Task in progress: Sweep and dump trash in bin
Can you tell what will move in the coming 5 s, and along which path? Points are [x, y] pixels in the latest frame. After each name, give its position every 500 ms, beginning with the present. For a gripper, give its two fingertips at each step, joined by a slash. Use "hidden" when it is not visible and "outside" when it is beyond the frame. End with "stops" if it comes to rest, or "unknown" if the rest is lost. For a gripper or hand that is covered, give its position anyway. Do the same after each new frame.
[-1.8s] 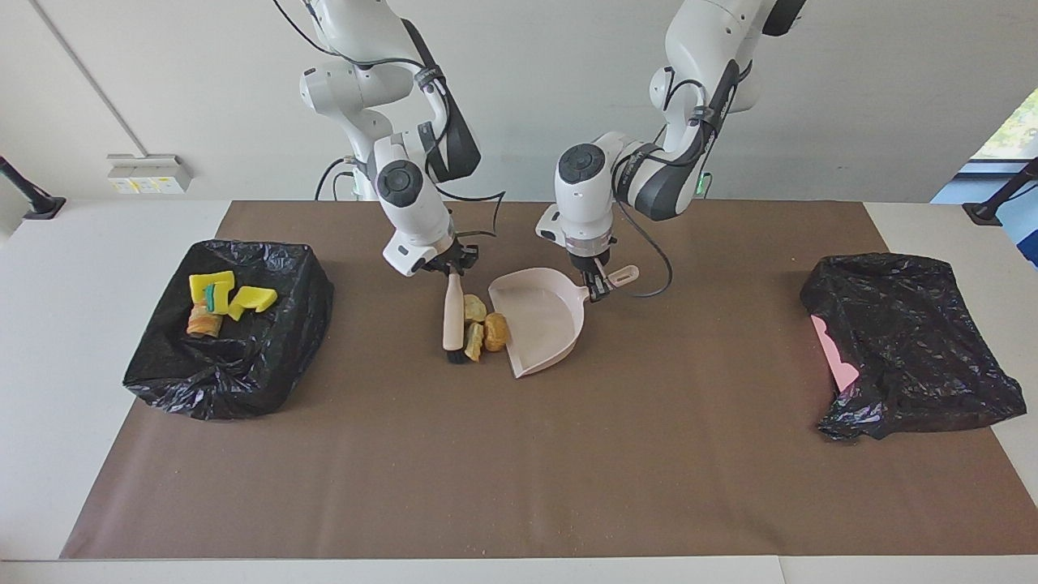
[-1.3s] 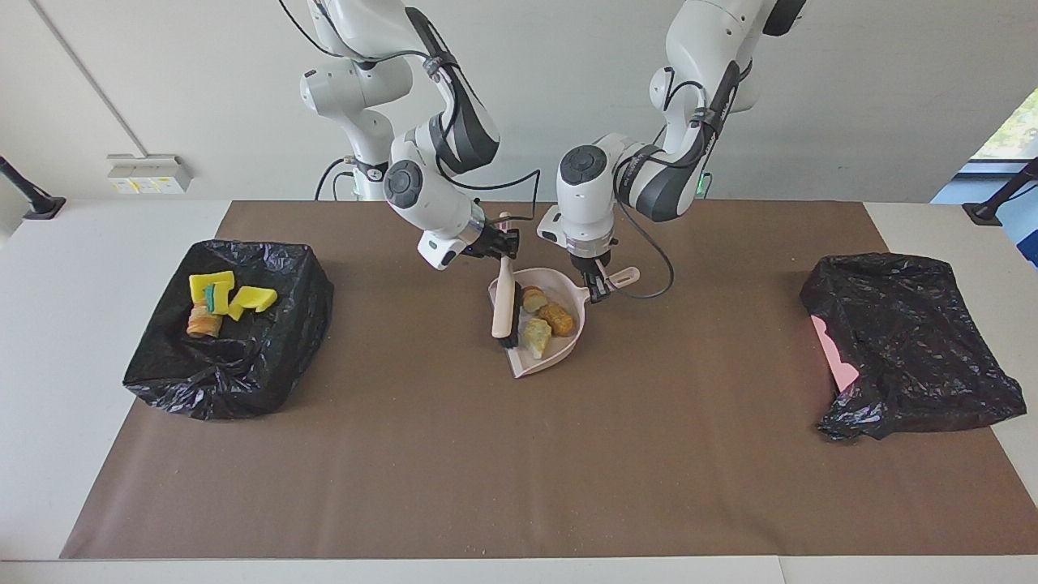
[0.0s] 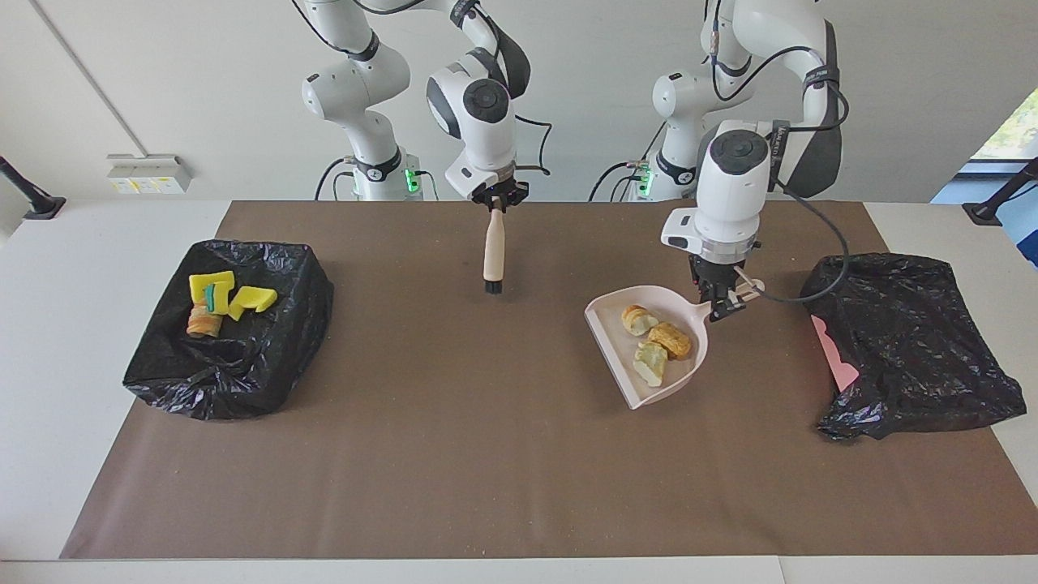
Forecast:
pink dustpan: [650, 341] [756, 325] [881, 301] [964, 284] [973, 278] [979, 263] [972, 260] [891, 298] [780, 337] [665, 361] [572, 368]
small pale pastry piece: [637, 320] [738, 300] [856, 278] [929, 263] [906, 267] [868, 277] [868, 277] hidden [868, 277] stops
golden brown bread roll: [670, 339] [773, 320] [900, 294] [973, 276] [939, 277] [889, 304] [875, 317] hidden [871, 316] stops
long pale yellow food piece: [650, 362] [756, 346] [887, 320] [963, 302] [954, 297] [932, 309] [915, 326] hidden [913, 328] stops
robot's left gripper: [708, 307]/[717, 319] [816, 287]/[827, 299] [944, 254]/[960, 265] outside outside outside outside [948, 239]/[965, 250] [801, 279]/[817, 286] [659, 303]/[675, 306] [570, 309]/[585, 311]
robot's right gripper: [493, 209]/[504, 210] [507, 206]/[517, 207] [505, 209]/[515, 209] [502, 209]/[512, 209] [502, 211]/[512, 211] [499, 212]/[524, 212] [488, 221]/[529, 222] [468, 232]/[512, 234] [399, 235]/[448, 235] [358, 224]/[413, 227] [337, 208]/[394, 212]

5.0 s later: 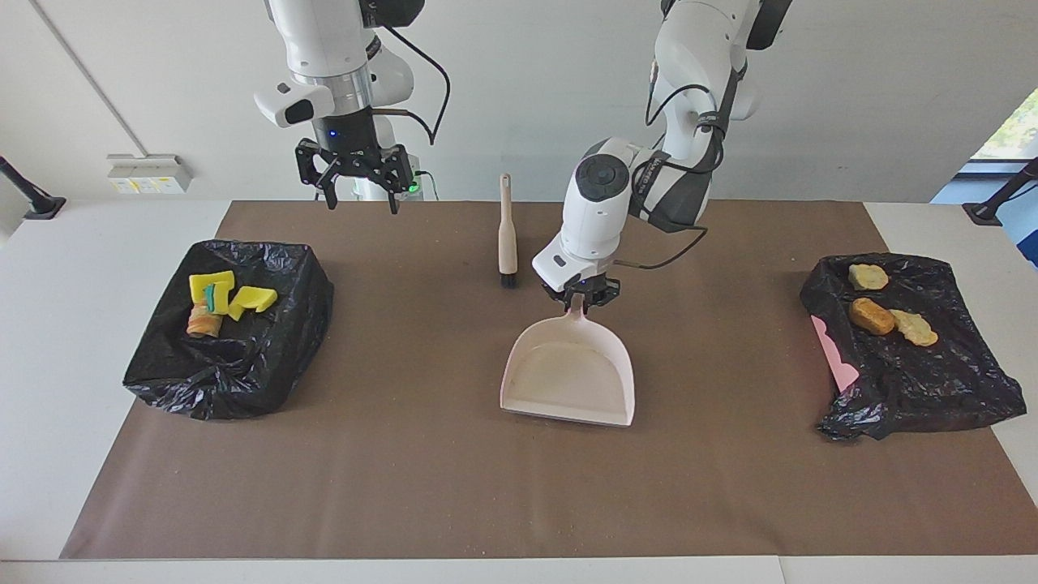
pink dustpan: [569, 368] [534, 378] [508, 386] stops
robot's left gripper: [567, 310]/[582, 312] [526, 340]/[541, 341] [507, 331]/[522, 332] [508, 332]/[523, 333] [505, 331]/[527, 333] [516, 318]/[564, 320] [624, 276]/[677, 279] [729, 209]/[787, 210] [793, 164]/[853, 167] [796, 163]/[857, 166] [803, 162]/[863, 166]
robot's right gripper: [335, 206]/[392, 210] [263, 182]/[322, 190] [208, 175]/[266, 183] [220, 178]/[279, 180] [211, 183]/[272, 184] [205, 189]/[268, 188] [214, 185]/[276, 184] stops

